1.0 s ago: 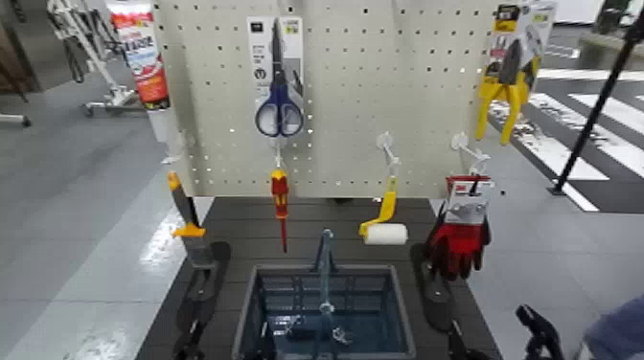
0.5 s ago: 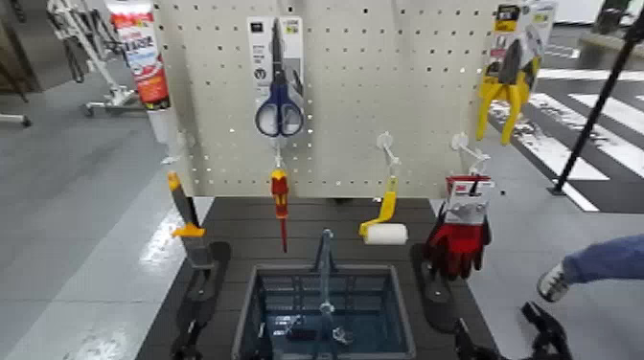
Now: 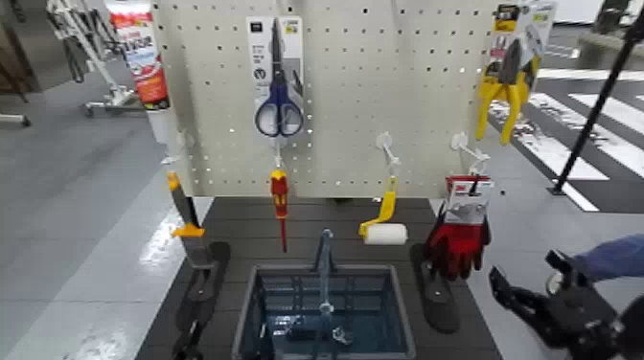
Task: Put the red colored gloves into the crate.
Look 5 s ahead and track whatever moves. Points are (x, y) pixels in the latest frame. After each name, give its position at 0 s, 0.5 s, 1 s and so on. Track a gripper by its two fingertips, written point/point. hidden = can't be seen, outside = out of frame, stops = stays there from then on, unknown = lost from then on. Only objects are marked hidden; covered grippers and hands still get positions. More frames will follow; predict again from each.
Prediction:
red work gloves: (460, 227) (460, 227) (460, 227) (460, 227) (458, 226) (450, 221) (450, 217) (436, 225) (420, 235) (397, 261) (366, 310)
yellow paint roller: (384, 217) (384, 217) (384, 217) (384, 217) (384, 217) (384, 217) (384, 217) (379, 217) (373, 216) stops
robot's left gripper: (200, 329)/(267, 333) (205, 327)/(270, 332) (207, 324)/(272, 331) (209, 322)/(274, 330) stops
robot's right gripper: (494, 278)/(551, 260) (499, 236)/(540, 214) (486, 224)/(516, 201) (467, 219)/(492, 195) (451, 216)/(472, 193) (447, 206)/(454, 199) (451, 202)/(452, 201) (456, 189)/(457, 188) (432, 198)/(433, 197) (391, 240)/(392, 239) (366, 276)/(372, 269)

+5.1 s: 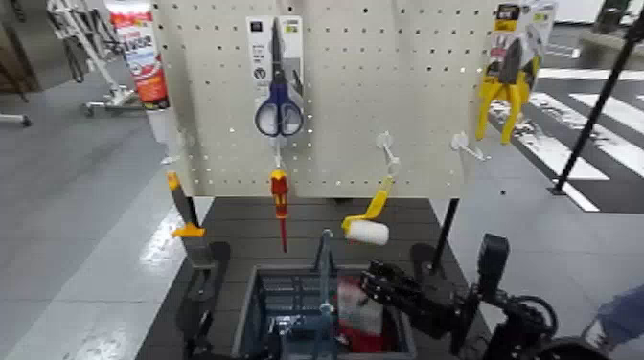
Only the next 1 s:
red work gloves: (360, 320) (333, 343) (327, 348)
yellow paint roller: (369, 216) (379, 217) (393, 217)
robot's right gripper: (365, 283)/(373, 272) (370, 298)/(389, 271) (412, 298)/(456, 274)

